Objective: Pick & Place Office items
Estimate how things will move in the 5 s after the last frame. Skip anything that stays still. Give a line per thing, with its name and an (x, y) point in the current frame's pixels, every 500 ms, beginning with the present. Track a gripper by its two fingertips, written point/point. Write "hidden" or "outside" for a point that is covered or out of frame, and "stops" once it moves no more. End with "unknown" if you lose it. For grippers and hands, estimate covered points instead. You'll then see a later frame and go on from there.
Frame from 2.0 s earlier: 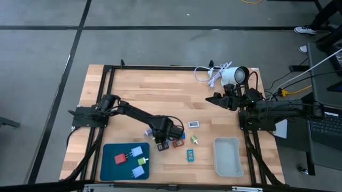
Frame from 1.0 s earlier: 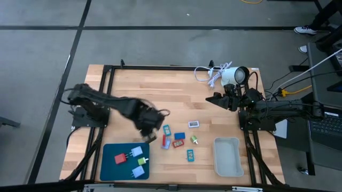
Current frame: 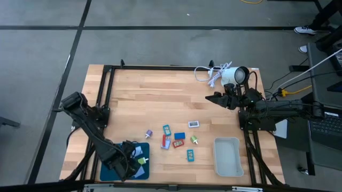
robot's left gripper: (126, 159)/(132, 163) (138, 144)/(146, 148) (144, 118)/(152, 123) (146, 124)/(153, 130) (145, 129)/(152, 136) (147, 133)/(153, 138) (147, 134)/(151, 137) (145, 122)/(149, 125) (122, 162)/(125, 167) (117, 177)/(120, 181) (118, 175)/(121, 179)

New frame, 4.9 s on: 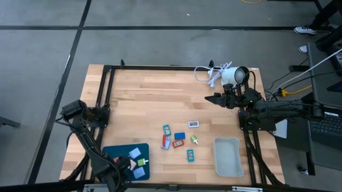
robot's left gripper: (118, 174)/(122, 178) (116, 171)/(120, 175) (118, 164)/(125, 172) (144, 124)/(150, 132) (148, 91)/(154, 99) (150, 92)/(155, 100) (150, 93)/(155, 101) (175, 120)/(176, 129) (192, 130)/(188, 139) (196, 131)/(191, 139) (196, 137)/(191, 144)
robot's right gripper: (209, 99)/(205, 97) (209, 99)/(205, 98) (211, 97)/(206, 96) (209, 94)/(204, 91) (206, 109)/(210, 103) (199, 125)/(205, 118) (197, 131)/(203, 124) (198, 101)/(203, 96) (207, 90)/(210, 85) (203, 93)/(207, 88) (203, 93)/(206, 88)

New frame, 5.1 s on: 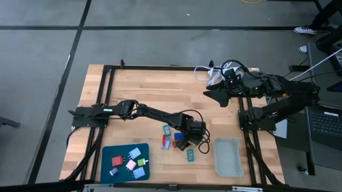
small green charger: hidden (192, 143) (193, 140) (192, 129) (182, 103) (156, 134) (139, 153) (135, 159) stops
robot's left gripper: (196, 138)/(191, 145) (194, 141)/(191, 146) (194, 138)/(192, 142) (196, 129)/(194, 133) (184, 101)/(184, 108) (151, 126)/(155, 130) (136, 155)/(140, 158) (133, 161)/(137, 164) (135, 153)/(143, 156) (148, 131)/(157, 134) (154, 135)/(164, 137)
robot's right gripper: (203, 93)/(206, 88) (203, 93)/(206, 88) (203, 93)/(206, 87) (215, 80)/(216, 71) (216, 90)/(219, 82) (206, 100)/(209, 91) (205, 101)/(207, 92) stops

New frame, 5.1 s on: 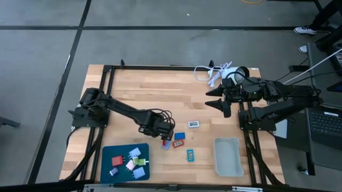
red eraser: (164, 140) (164, 140) (164, 140) (169, 142) (205, 124) (217, 131) (222, 140) (222, 143) (224, 143) (222, 148) (222, 148)
robot's left gripper: (155, 135)/(164, 137) (160, 134)/(170, 137) (162, 139)/(169, 141) (172, 140)/(173, 140) (207, 122)/(207, 123) (220, 123)/(221, 124) (228, 141)/(228, 142) (224, 143)/(224, 145) (230, 139)/(230, 143) (232, 137)/(232, 141) (214, 103)/(215, 108)
robot's right gripper: (205, 103)/(206, 94) (205, 103)/(206, 94) (205, 103)/(206, 94) (205, 101)/(206, 92) (219, 76)/(220, 65) (254, 66)/(256, 59) (249, 70)/(251, 63) (247, 70)/(248, 64) (246, 70)/(248, 64) (244, 74)/(245, 68) (235, 78)/(234, 68)

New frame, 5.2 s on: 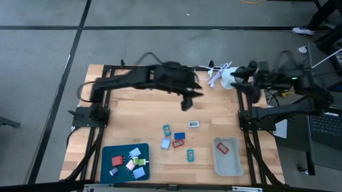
robot's left gripper: (202, 89)/(203, 95) (181, 85)/(185, 92) (173, 100)/(177, 106) (155, 129)/(160, 133) (184, 161)/(184, 165) (180, 145)/(180, 149) (158, 133)/(158, 136) (156, 125)/(156, 129) stops
robot's right gripper: (229, 84)/(229, 75) (203, 107)/(203, 97) (198, 123)/(197, 114) (194, 124)/(193, 115) (188, 119)/(188, 111) (194, 118)/(196, 109) (195, 124)/(195, 115) (193, 128)/(192, 119) (192, 128)/(191, 119) (192, 127)/(191, 119) (189, 125)/(190, 121)

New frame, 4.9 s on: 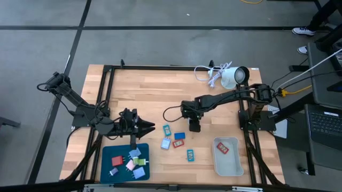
white eraser: (192, 122) (177, 122) (200, 135) (220, 147) (225, 152) (224, 155) stops
robot's right gripper: (191, 124)/(191, 120) (175, 125)/(175, 121) (202, 139)/(202, 135) (220, 150)/(221, 146) (222, 155)/(225, 148) (219, 156)/(221, 150) (206, 142)/(208, 133) (193, 142)/(193, 133) (189, 137)/(188, 128) (186, 140)/(185, 131) (183, 138)/(183, 129)

